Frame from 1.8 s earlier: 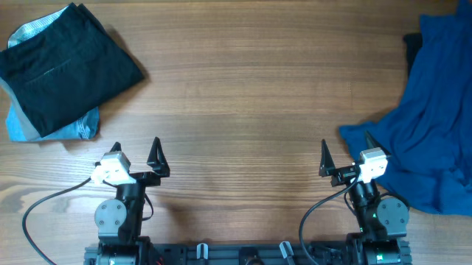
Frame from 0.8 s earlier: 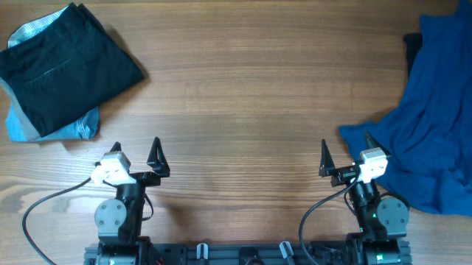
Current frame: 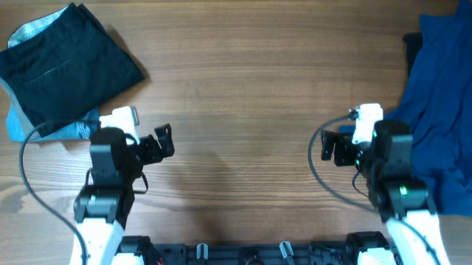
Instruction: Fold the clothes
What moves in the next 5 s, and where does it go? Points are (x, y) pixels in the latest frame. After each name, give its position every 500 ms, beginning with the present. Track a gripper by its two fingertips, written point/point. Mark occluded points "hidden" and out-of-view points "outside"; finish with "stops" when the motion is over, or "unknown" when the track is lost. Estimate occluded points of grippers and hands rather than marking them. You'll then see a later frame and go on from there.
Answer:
blue polo shirt: (437, 125) (437, 125) (440, 107) (395, 100) (377, 101) (354, 98) (307, 84) (269, 74) (265, 74) (262, 75) (262, 76)
crumpled black garment: (441, 103) (441, 103) (419, 127) (411, 135) (410, 136) (404, 138) (388, 143) (376, 147) stops
robot's left gripper: (134, 134)/(168, 128) (139, 137)/(173, 130) (139, 137)/(173, 130) (139, 137)/(173, 129) (144, 126)/(174, 116) (237, 143)/(259, 129) (226, 107)/(226, 107) (134, 29)/(142, 14) (213, 143)/(241, 125) (207, 144)/(229, 127) (215, 145)/(234, 132)
robot's right gripper: (323, 133)/(360, 131) (330, 137)/(363, 145) (408, 70)/(408, 70) (281, 88)/(282, 87) (288, 79)/(322, 75) (316, 93)/(354, 96) (317, 95)/(354, 99) (317, 95)/(354, 99) (320, 95)/(358, 99) stops

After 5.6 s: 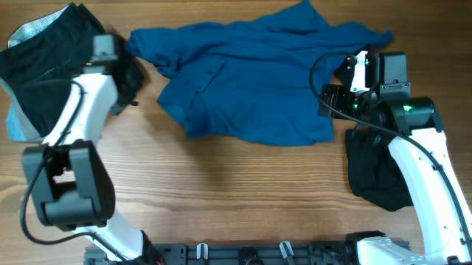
blue polo shirt: (262, 78) (263, 78) (254, 74) (240, 68) (240, 68) (234, 75) (225, 87) (222, 92) stops
crumpled black garment: (376, 147) (376, 147) (376, 147) (376, 147) (376, 147) (375, 143) (374, 138) (397, 146) (431, 158) (442, 168) (445, 174)
robot's left gripper: (127, 100)/(127, 100) (181, 140)/(204, 120) (156, 118)/(156, 118) (172, 140)/(199, 119) (215, 125)/(231, 111) (201, 141)/(201, 141) (104, 159)/(104, 159) (133, 150)/(133, 150) (141, 145)/(141, 145) (140, 142)/(140, 142) (140, 141)/(141, 141)
robot's right gripper: (320, 97)/(358, 101) (320, 97)/(358, 101) (320, 98)/(358, 101) (320, 97)/(358, 101) (320, 98)/(358, 102) (320, 100)/(358, 104) (347, 97)/(347, 97) (364, 90)/(368, 91) (384, 91)/(392, 101) (399, 170)/(409, 184) (349, 118)/(364, 129)

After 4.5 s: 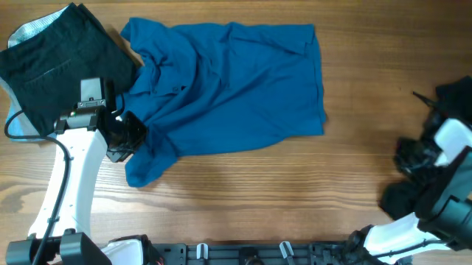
blue polo shirt: (223, 92) (223, 92) (223, 92) (223, 92) (235, 84) (251, 74) (266, 65) (262, 88) (221, 0) (265, 71) (260, 94)
robot's left gripper: (140, 142)/(140, 142) (140, 141)/(141, 141) (140, 141)/(140, 141) (140, 141)/(140, 141) (140, 141)/(140, 141) (115, 78)/(115, 78) (88, 40)/(89, 40) outside outside (181, 131)/(181, 131) (161, 157)/(161, 157)
robot's right gripper: (399, 170)/(409, 184) (349, 118)/(364, 129) (303, 127)/(320, 135) (305, 131)/(315, 136) (320, 148)/(320, 149) (364, 101)/(364, 101) (423, 32)/(424, 32) outside outside (376, 131)/(377, 131) (391, 152)/(391, 152)

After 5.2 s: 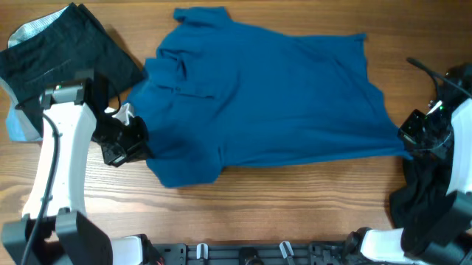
blue polo shirt: (258, 102) (262, 86) (262, 85) (262, 85) (264, 87) stops
robot's left gripper: (153, 157)/(153, 157) (154, 97)/(154, 97) (155, 98)/(162, 94) (169, 126)/(188, 117) (178, 122)/(197, 114) (179, 123)/(198, 117) (177, 118)/(202, 110) (203, 126)/(215, 128) (202, 91)/(202, 91) stops
robot's right gripper: (406, 149)/(407, 150) (397, 101)/(398, 101) (374, 79)/(382, 84) (377, 122)/(394, 132) (372, 133)/(372, 133) (402, 128)/(411, 133) (366, 116)/(378, 124) (365, 115)/(376, 123) (364, 114)/(376, 123) (379, 110)/(391, 119) (380, 111)/(380, 111)

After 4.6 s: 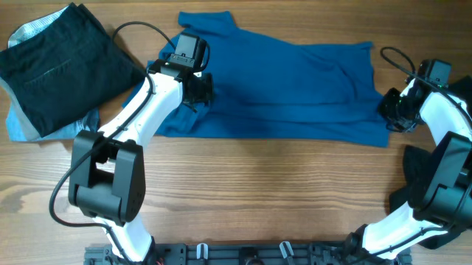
blue polo shirt: (263, 88) (265, 89) (266, 90) (267, 91) (284, 99) (273, 120) (273, 121) (273, 121) (273, 123) (273, 124) (272, 127)
robot's left gripper: (201, 93)/(202, 93) (199, 84)/(200, 84) (178, 101)/(197, 98) (156, 125)/(179, 119) (162, 119)/(182, 111) (156, 163)/(156, 163) (150, 88)/(178, 76) (190, 48)/(214, 44) (208, 47)/(208, 47) (203, 76)/(203, 76) (196, 64)/(196, 64)
robot's right gripper: (378, 109)/(389, 118) (379, 97)/(379, 97) (377, 105)/(389, 117) (388, 133)/(388, 134) (411, 151)/(411, 151) (409, 152)/(409, 153) (407, 104)/(426, 122) (376, 107)/(396, 123) (374, 73)/(394, 85) (367, 66)/(386, 75) (383, 73)/(384, 74)

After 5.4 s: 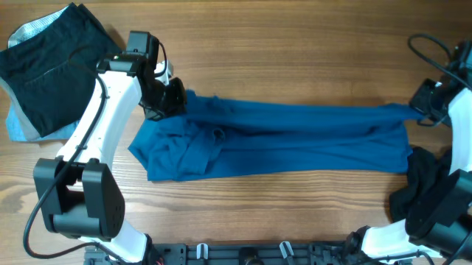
blue polo shirt: (269, 139) (269, 142) (269, 142) (269, 142) (269, 142) (269, 144) (269, 144) (269, 144) (260, 144) stops
robot's left gripper: (185, 111)/(185, 111) (187, 142)/(187, 142) (176, 115)/(196, 109) (203, 125)/(222, 121) (223, 118)/(224, 118) (256, 141)/(257, 141) (238, 130)/(242, 130) (180, 140)/(189, 137) (161, 133)/(163, 132) (145, 138)/(155, 133) (145, 137)/(156, 132)
robot's right gripper: (427, 110)/(427, 110) (417, 138)/(419, 139) (412, 132)/(429, 143) (404, 126)/(423, 138) (404, 126)/(423, 138) (404, 126)/(423, 138) (404, 126)/(423, 138) (404, 126)/(423, 138) (403, 126)/(423, 137) (373, 132)/(395, 141) (382, 139)/(383, 140)

